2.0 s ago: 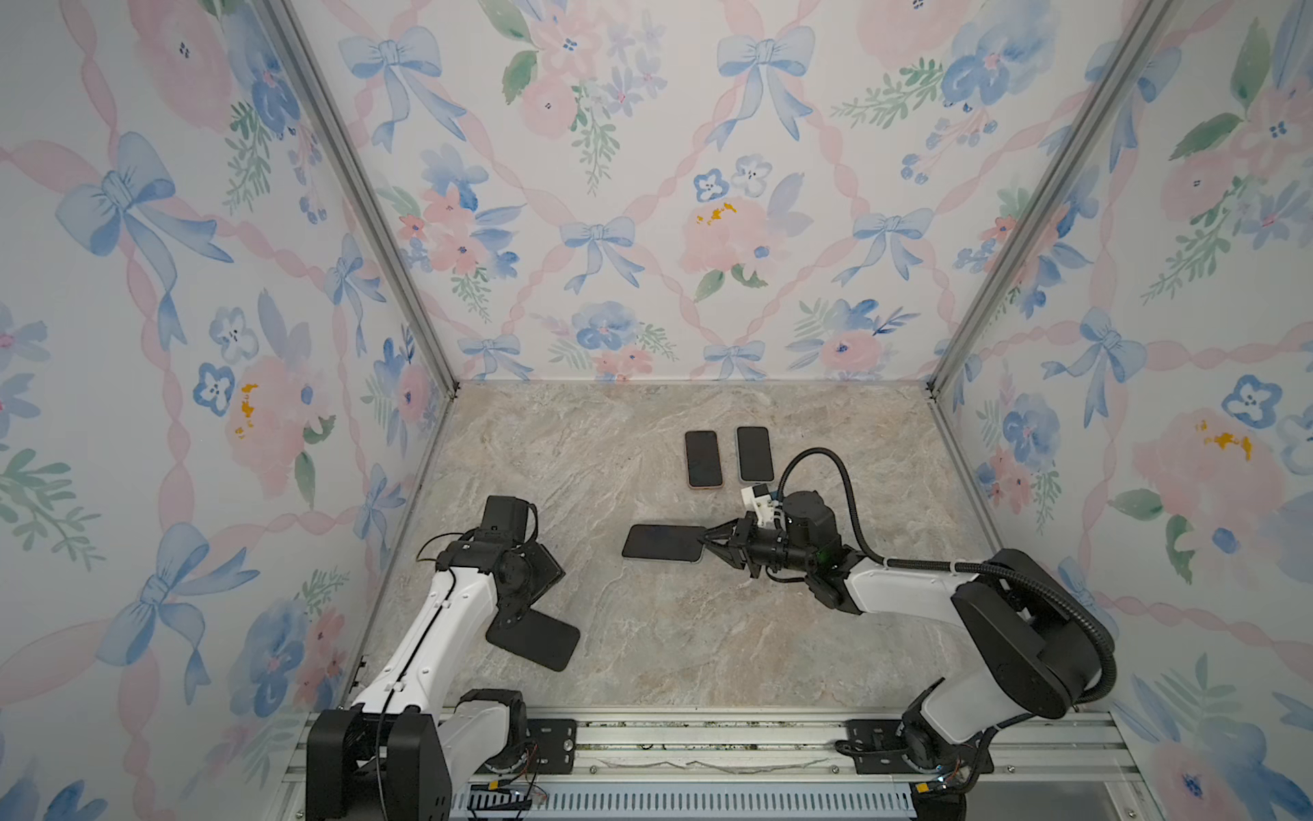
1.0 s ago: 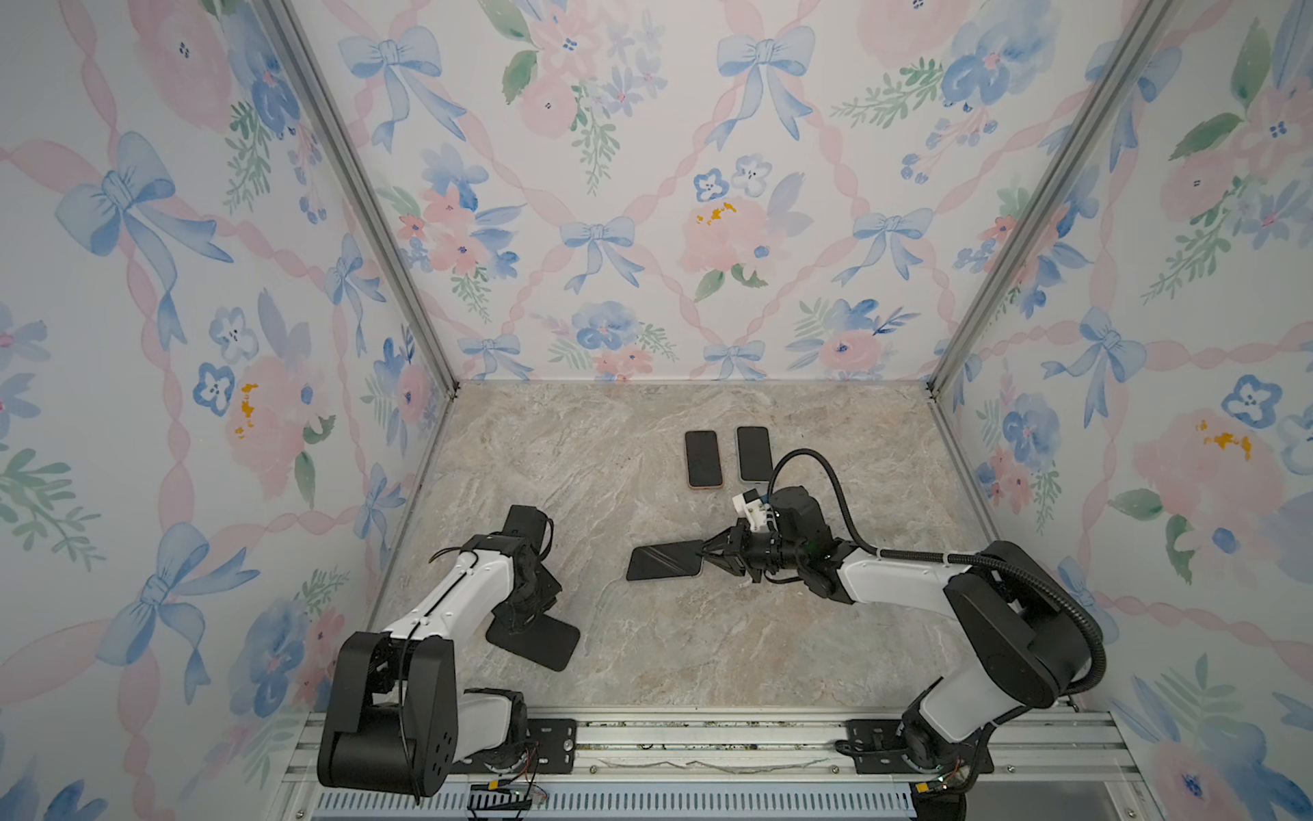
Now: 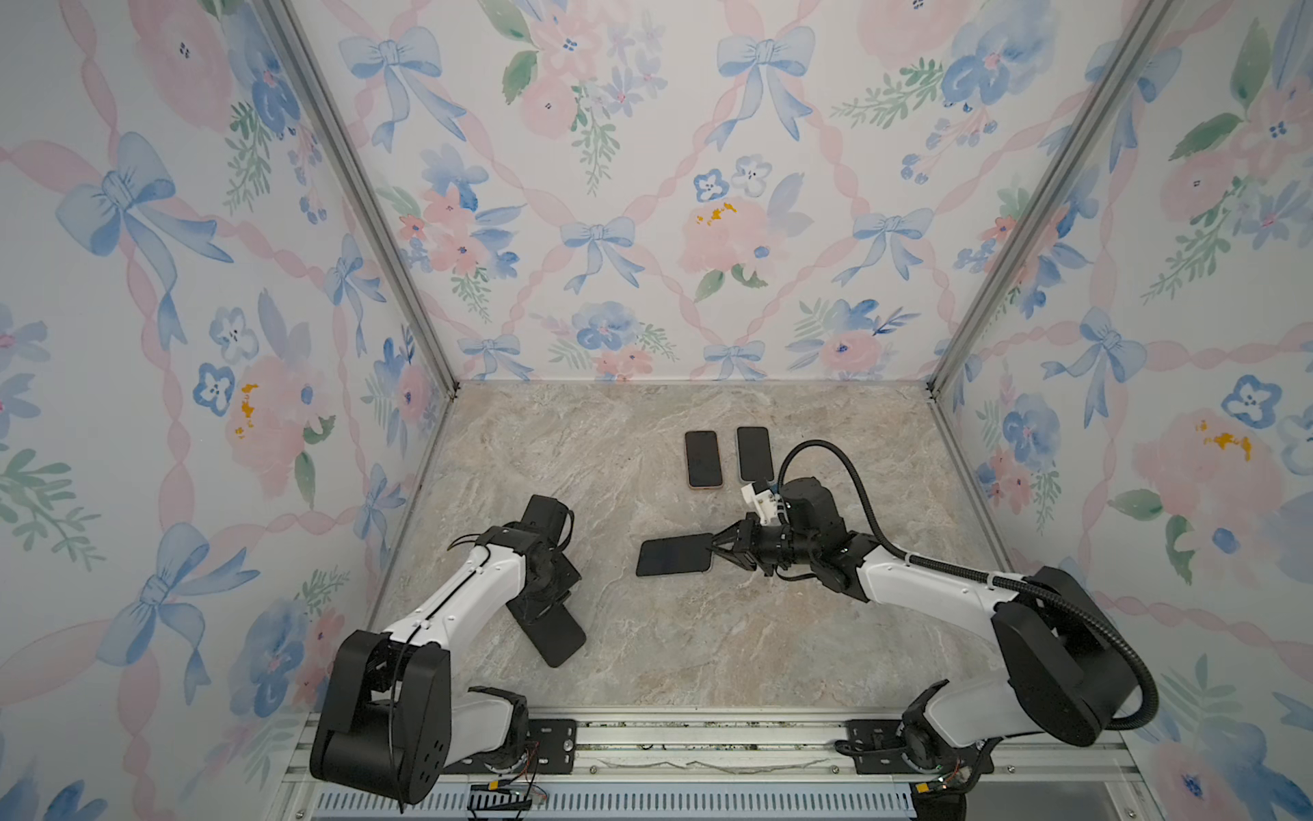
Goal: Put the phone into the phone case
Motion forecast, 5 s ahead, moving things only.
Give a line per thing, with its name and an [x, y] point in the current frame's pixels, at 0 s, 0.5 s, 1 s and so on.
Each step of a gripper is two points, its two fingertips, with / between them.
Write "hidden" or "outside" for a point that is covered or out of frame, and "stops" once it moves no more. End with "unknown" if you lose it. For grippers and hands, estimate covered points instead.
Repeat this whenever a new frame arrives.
black smartphone: [675, 554] [718, 550] [742, 555] [739, 564] [734, 562] [736, 558] [744, 557] [741, 557] [701, 544] [671, 535] [664, 539]
black phone case: [546, 624] [602, 592] [636, 574] [642, 572] [644, 571] [647, 569] [661, 560] stops
robot's left gripper: [559, 600]/[560, 599] [616, 564]/[617, 563] [652, 551]/[660, 546] [618, 568]/[653, 552] [620, 600]/[655, 584] [643, 601]/[677, 587] [670, 587]/[703, 575] [665, 574]/[695, 561] [609, 544]/[634, 525] stops
robot's right gripper: [706, 543]/[708, 544] [750, 538]/[752, 540] [776, 551]/[778, 553] [766, 556]/[768, 557] [761, 551]/[763, 553] [763, 547]/[765, 548] [771, 546]/[773, 548] [770, 544]/[773, 545] [726, 529]/[728, 530] [693, 517]/[695, 518] [686, 520]/[689, 521]

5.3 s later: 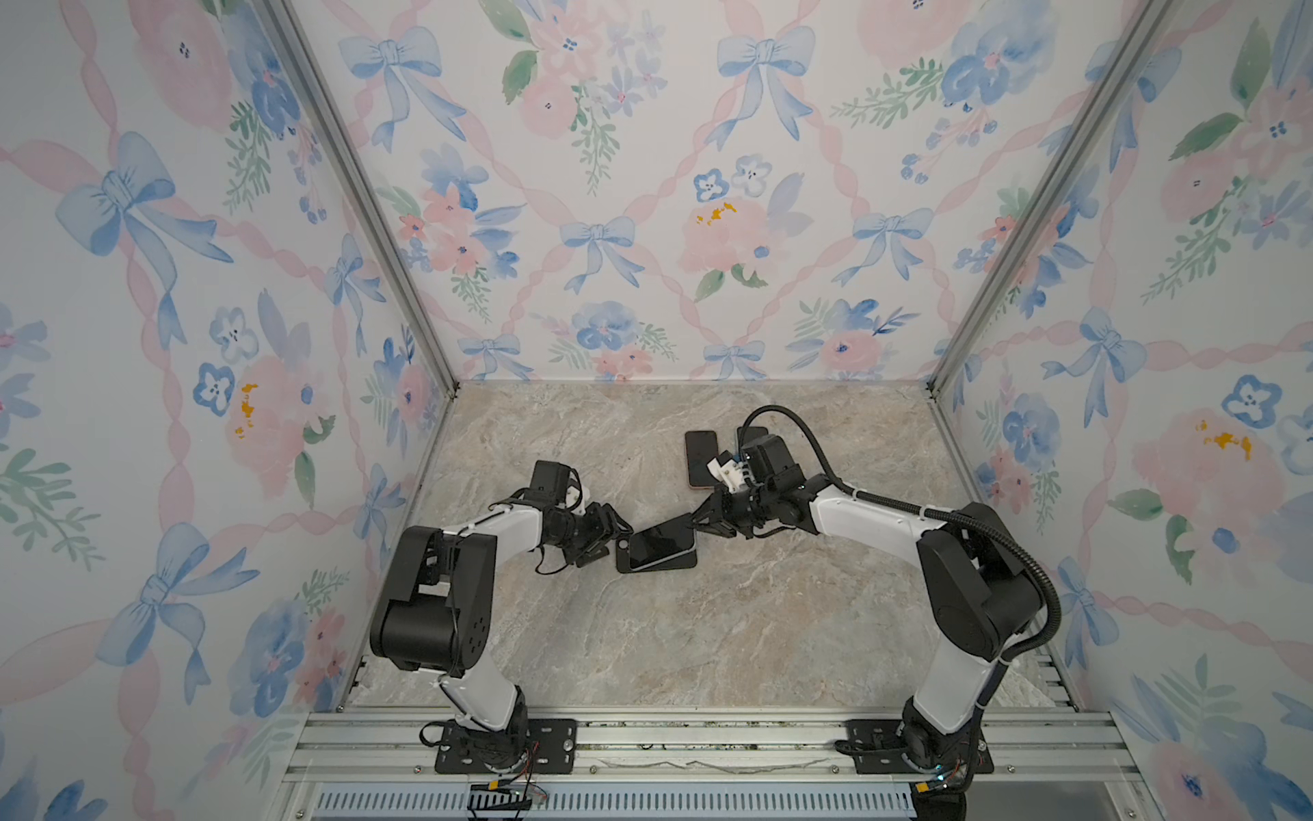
robot's left gripper: [610, 550]/[632, 531] [614, 551]/[636, 532] [616, 552]/[637, 533] [616, 552]/[638, 533] [616, 552]/[639, 534] [616, 552]/[639, 534] [616, 553]/[636, 537] [618, 561]/[624, 556] [619, 562]/[624, 558] [621, 571]/[628, 566] [625, 575]/[633, 570]
robot's right gripper: [686, 524]/[688, 525] [682, 527]/[684, 528] [678, 528]/[680, 530] [677, 528]/[679, 530] [677, 529]/[679, 531] [678, 531]/[680, 532] [679, 533]/[682, 534] [682, 539]/[686, 541] [681, 543]/[690, 547] [687, 549]/[706, 553] [689, 542]/[718, 543]

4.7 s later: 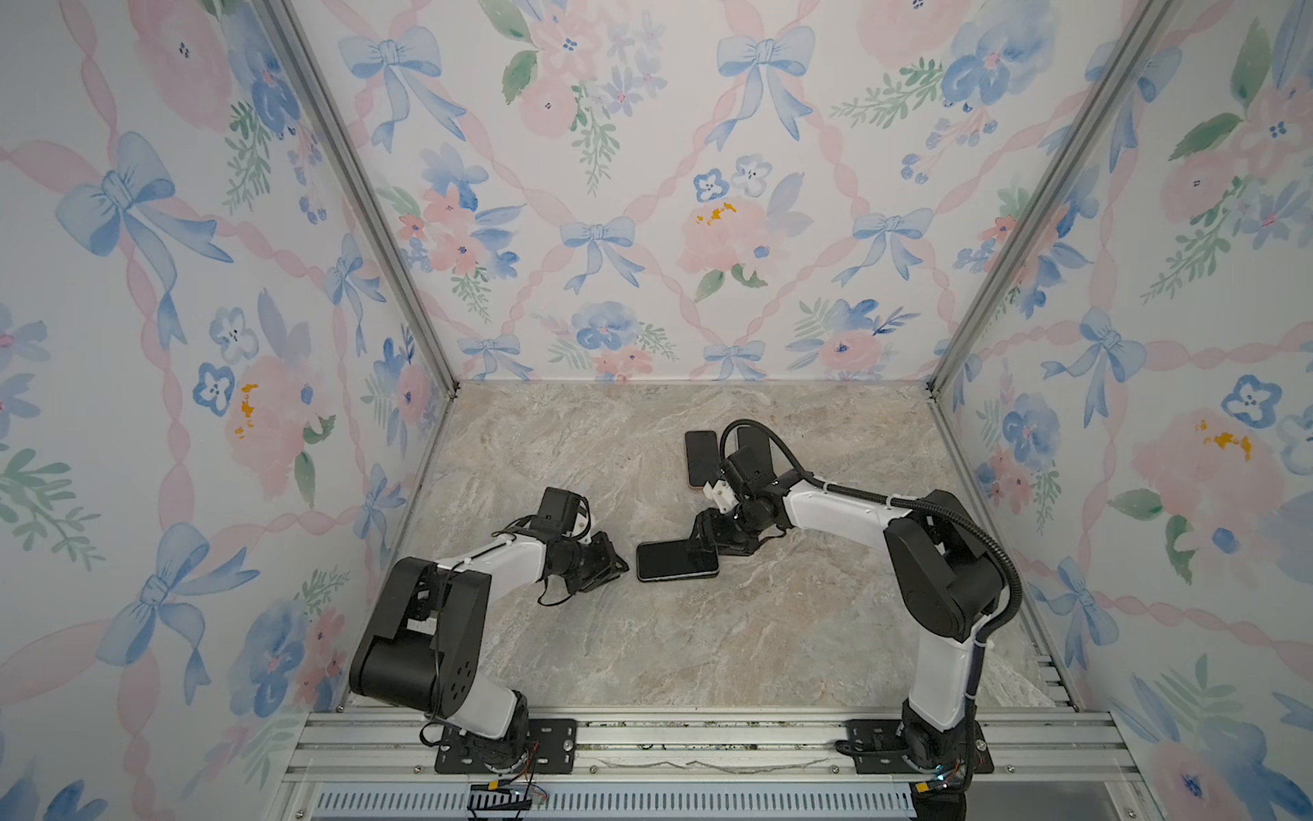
robot's right gripper: [687, 549]/[712, 552] [690, 544]/[719, 543] [697, 553]/[724, 551] [696, 556]/[723, 555] [694, 557]/[720, 556] [711, 556]/[727, 553] [711, 564]/[726, 562] stops

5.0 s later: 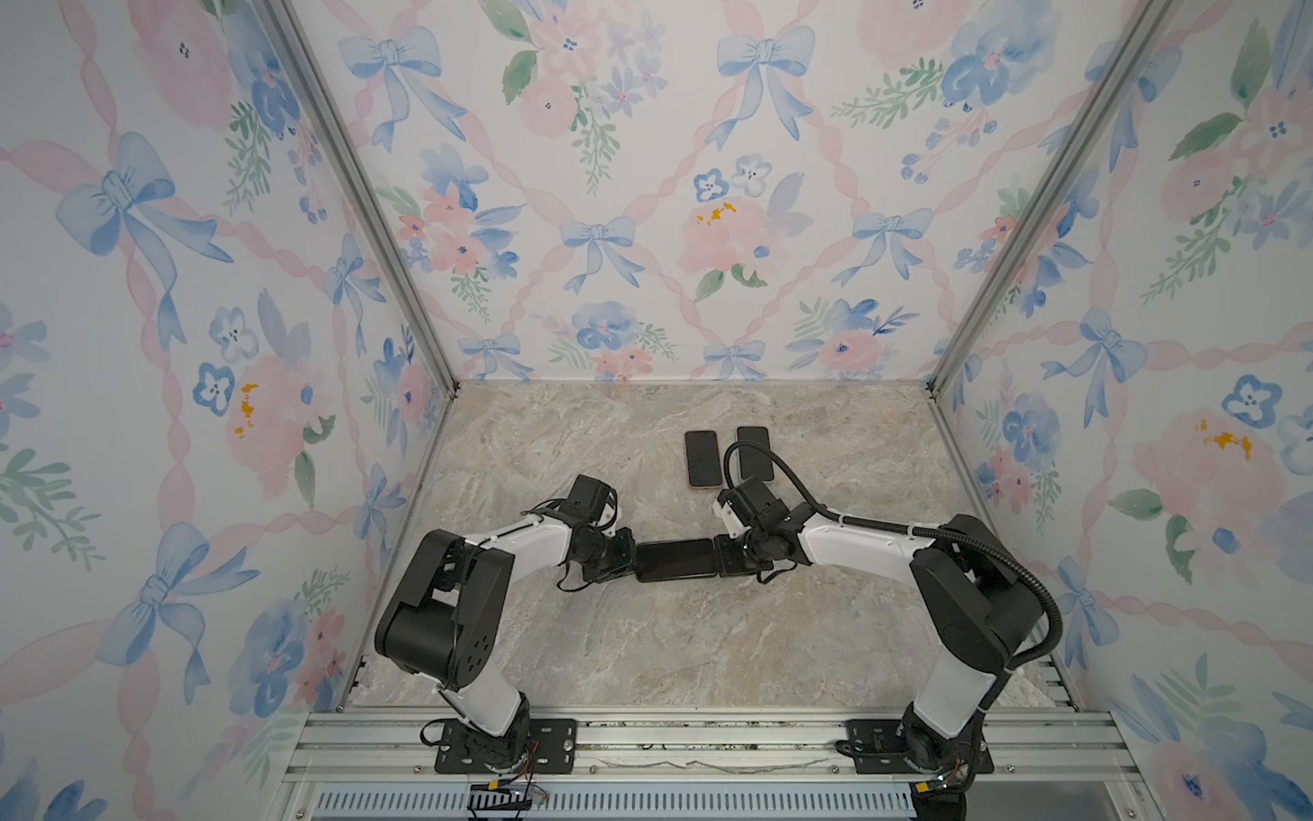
robot's left gripper: [638, 570]/[644, 568] [638, 570]/[643, 568] [638, 566]/[649, 562] [639, 566]/[653, 560] [638, 566]/[653, 560] [639, 566]/[653, 560] [639, 566]/[653, 560] [639, 566]/[653, 560] [638, 566]/[653, 560] [632, 568]/[647, 561] [636, 597]/[655, 588]
robot's right gripper: [711, 569]/[715, 569] [710, 569]/[716, 568] [704, 575]/[720, 571] [707, 572]/[727, 569] [707, 570]/[721, 569] [710, 572]/[720, 571] [712, 572]/[719, 571] [713, 572]/[718, 571] [714, 572]/[717, 571] [709, 553]/[726, 548] [690, 537]/[708, 530]

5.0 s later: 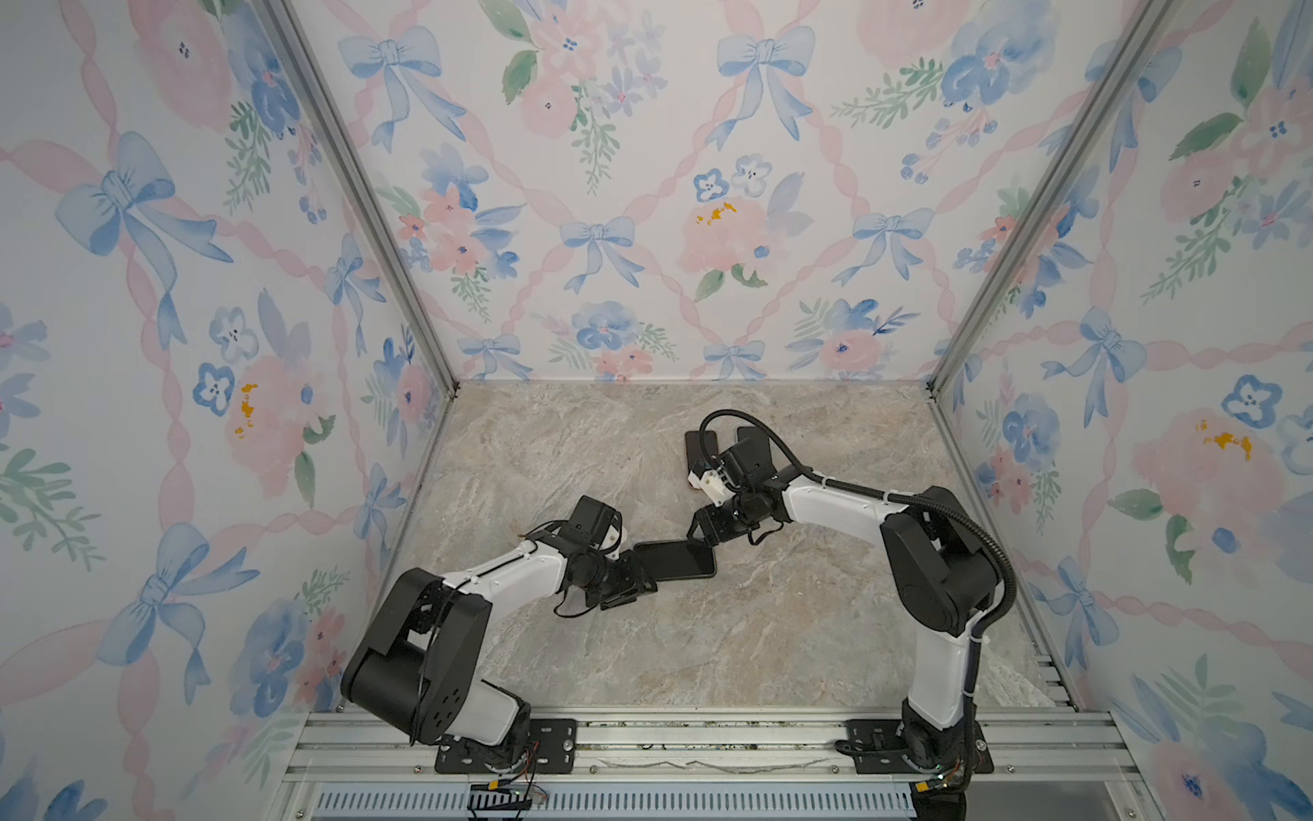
robot's left gripper: [637, 597]/[656, 589] [644, 587]/[662, 579] [647, 580]/[665, 573] [650, 577]/[668, 570] [659, 563]/[675, 557] [666, 555]/[682, 549] [660, 574]/[677, 566] stops
robot's right gripper: [689, 538]/[708, 531] [688, 542]/[704, 536] [691, 550]/[707, 544] [690, 561]/[703, 555] [693, 578]/[705, 574] stops

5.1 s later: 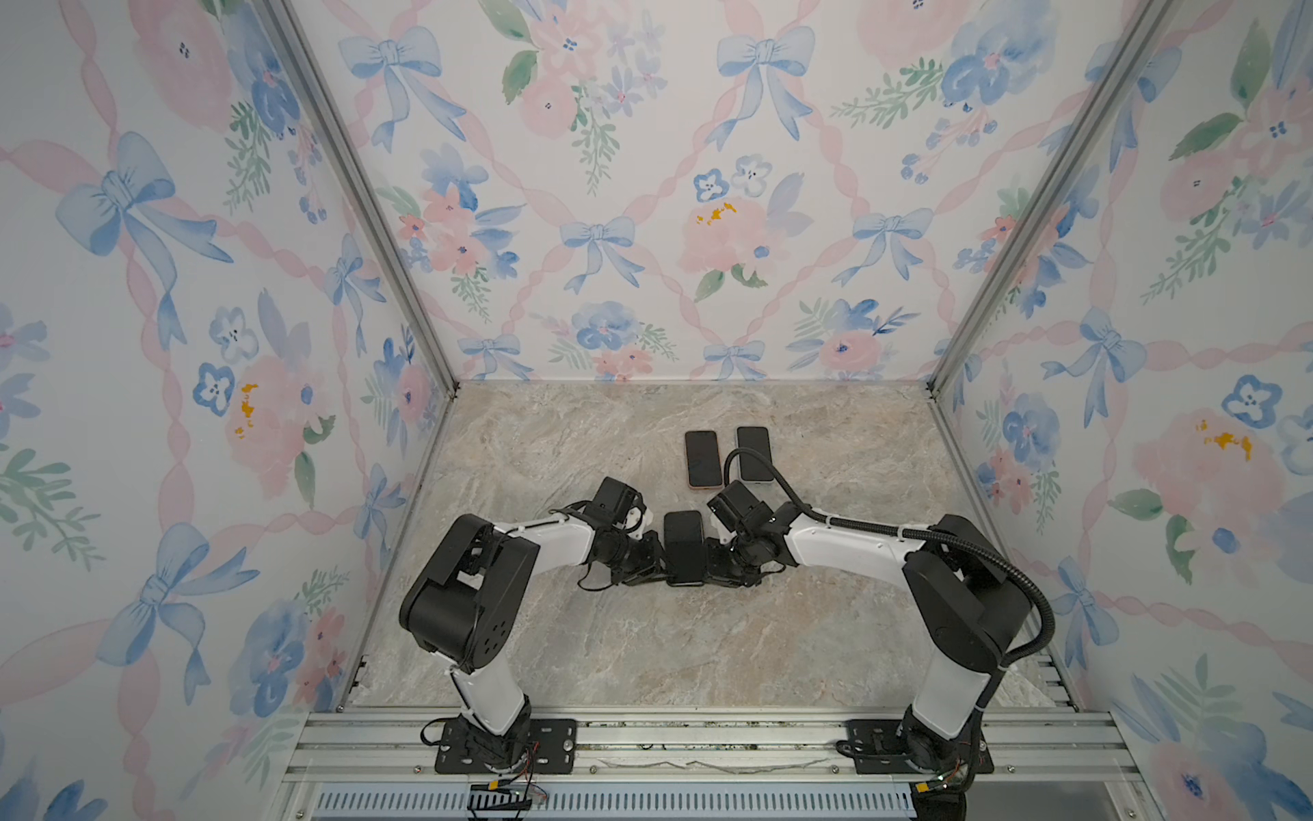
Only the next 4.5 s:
robot's left gripper: [667, 577]/[677, 573] [668, 577]/[677, 572] [667, 575]/[676, 571] [665, 574]/[675, 570] [665, 574]/[675, 569] [667, 574]/[677, 569] [663, 570]/[673, 565] [657, 537]/[669, 532] [667, 532]/[677, 527] [667, 532]/[678, 528]
robot's right gripper: [702, 581]/[704, 581] [702, 583]/[704, 583] [703, 581]/[704, 581] [702, 560]/[713, 560] [694, 564]/[711, 564] [698, 570]/[707, 570] [697, 565]/[712, 564] [696, 524]/[713, 524] [690, 520]/[701, 520] [695, 517]/[700, 517]

